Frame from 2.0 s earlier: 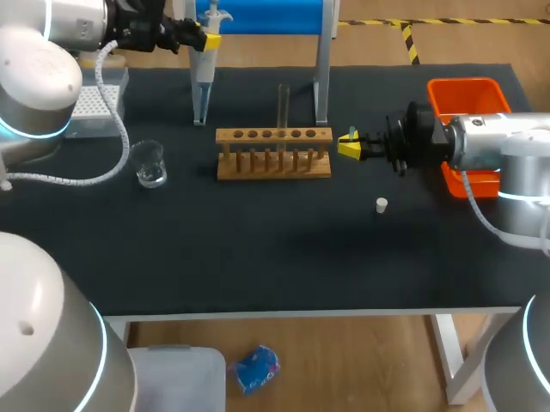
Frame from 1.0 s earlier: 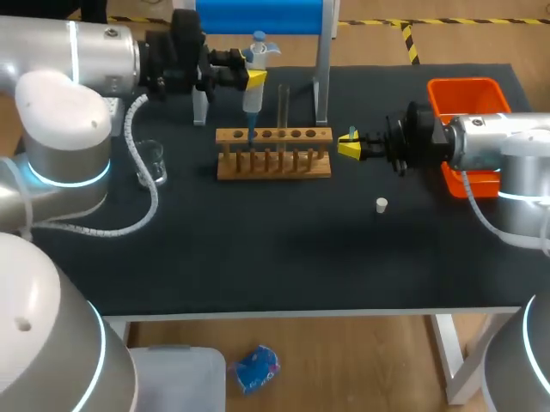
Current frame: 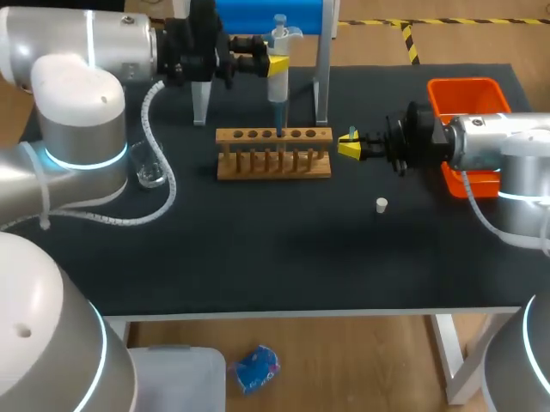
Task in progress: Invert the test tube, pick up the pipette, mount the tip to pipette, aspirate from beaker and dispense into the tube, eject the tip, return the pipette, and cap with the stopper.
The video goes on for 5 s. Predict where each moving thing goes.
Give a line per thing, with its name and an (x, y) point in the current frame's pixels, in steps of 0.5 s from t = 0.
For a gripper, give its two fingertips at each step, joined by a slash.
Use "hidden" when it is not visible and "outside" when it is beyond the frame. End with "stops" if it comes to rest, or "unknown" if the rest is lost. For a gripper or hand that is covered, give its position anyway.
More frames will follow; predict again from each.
white and blue pipette: (278, 73) (278, 67) (284, 58) (290, 64) stops
translucent blue pipette tip: (352, 143) (352, 143) (352, 143) (352, 143) (351, 143) (330, 146) (304, 147) (293, 144) (288, 142) stops
robot's left gripper: (285, 50)/(288, 59) (286, 44)/(290, 52) (291, 34)/(295, 43) (299, 38)/(303, 48) stops
robot's right gripper: (335, 147)/(335, 145) (335, 147)/(335, 145) (335, 147)/(335, 145) (335, 147)/(335, 145) (335, 147)/(335, 145) (316, 151)/(315, 148) (289, 151)/(288, 149) (281, 147)/(280, 144) (273, 142)/(273, 140) stops

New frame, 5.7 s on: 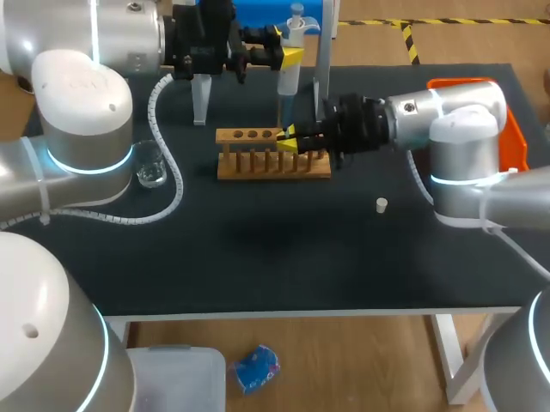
white and blue pipette: (290, 64) (291, 64) (291, 63) (291, 63) (291, 61) (291, 61) (291, 62) (290, 65) (290, 65) (262, 64) (226, 62)
translucent blue pipette tip: (287, 142) (287, 142) (287, 142) (287, 141) (287, 137) (287, 134) (287, 132) (286, 134) (286, 135) (260, 134) (226, 132)
robot's left gripper: (299, 41)/(302, 51) (299, 41)/(302, 51) (299, 40)/(302, 50) (299, 40)/(302, 49) (299, 38)/(303, 48) (299, 36)/(303, 46) (299, 35)/(303, 44) (298, 42)/(302, 51) (298, 42)/(302, 51) (298, 42)/(302, 51) (254, 41)/(259, 49)
robot's right gripper: (273, 144)/(273, 142) (273, 146)/(273, 143) (272, 144)/(271, 141) (273, 141)/(273, 139) (273, 138)/(272, 135) (272, 136)/(271, 134) (272, 135)/(272, 132) (277, 146)/(273, 117) (306, 175)/(301, 139) (316, 183)/(312, 147) (316, 183)/(312, 147)

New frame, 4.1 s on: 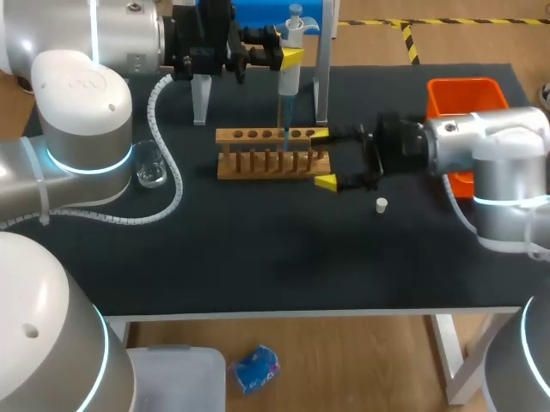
white and blue pipette: (290, 65) (255, 63) (219, 61) (170, 65) (122, 70) (132, 70) stops
translucent blue pipette tip: (286, 135) (253, 133) (220, 132) (178, 134) (137, 137) (147, 140) stops
robot's left gripper: (298, 42)/(302, 51) (298, 42)/(302, 51) (233, 38)/(239, 46) (148, 41)/(155, 48) (121, 48)/(127, 55) (132, 48)/(138, 56) stops
robot's right gripper: (311, 179)/(306, 144) (316, 183)/(312, 147) (316, 183)/(312, 147) (316, 183)/(312, 147) (316, 183)/(312, 147) (316, 183)/(312, 147) (316, 183)/(312, 147) (301, 192)/(297, 155) (237, 191)/(240, 156) (184, 186)/(192, 153) (162, 182)/(172, 150)

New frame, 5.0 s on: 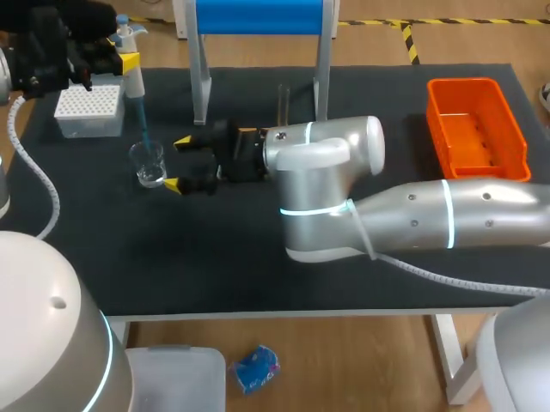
white and blue pipette: (132, 70) (132, 70) (132, 70) (132, 70) (132, 70) (131, 71) (132, 76) (129, 82) (130, 89) (132, 96) (133, 102)
translucent blue pipette tip: (147, 140) (147, 140) (147, 140) (147, 140) (147, 140) (145, 142) (148, 145) (144, 149) (145, 153) (146, 156) (147, 160)
robot's left gripper: (132, 47)/(138, 55) (132, 47)/(138, 55) (132, 47)/(138, 55) (132, 47)/(138, 55) (132, 47)/(138, 55) (130, 49)/(136, 56) (132, 53)/(138, 60) (128, 60)/(134, 67) (131, 67)/(137, 74) (131, 76)/(138, 83) (132, 81)/(139, 88)
robot's right gripper: (162, 182)/(172, 150) (168, 182)/(179, 149) (179, 183)/(190, 150) stops

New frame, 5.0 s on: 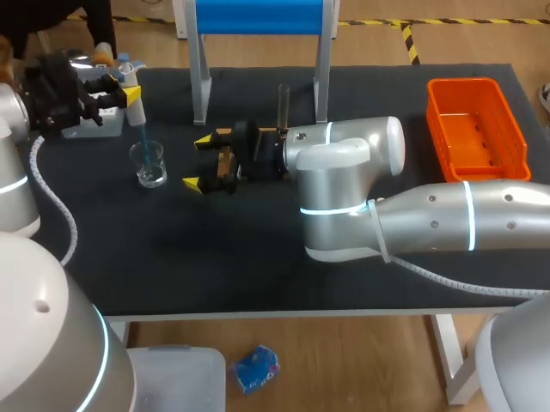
robot's right gripper: (182, 181)/(192, 149) (182, 181)/(192, 149) (182, 163)/(194, 130) (181, 108)/(198, 74) (174, 74)/(189, 40) (173, 67)/(187, 34) (163, 42)/(174, 17) (156, 38)/(157, 37) (131, 42)/(131, 42) (119, 50)/(119, 50) (118, 54)/(118, 53)

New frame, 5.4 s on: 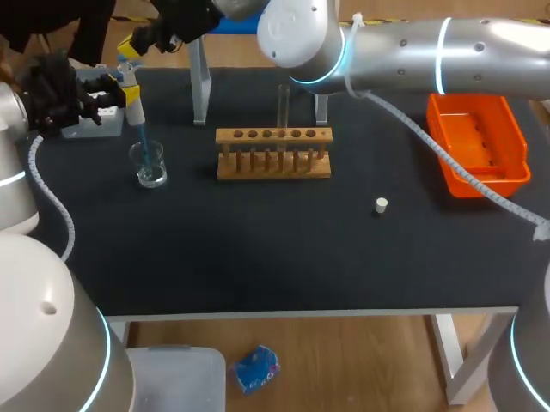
robot's right gripper: (118, 53)/(118, 53) (117, 53)/(117, 53) (114, 52)/(114, 52) (116, 57)/(116, 57) (118, 66)/(118, 66) (115, 59)/(115, 59) (122, 38)/(129, 18) (215, 31)/outside (327, 78)/(340, 46) (369, 110)/(377, 79) (326, 111)/(335, 79)

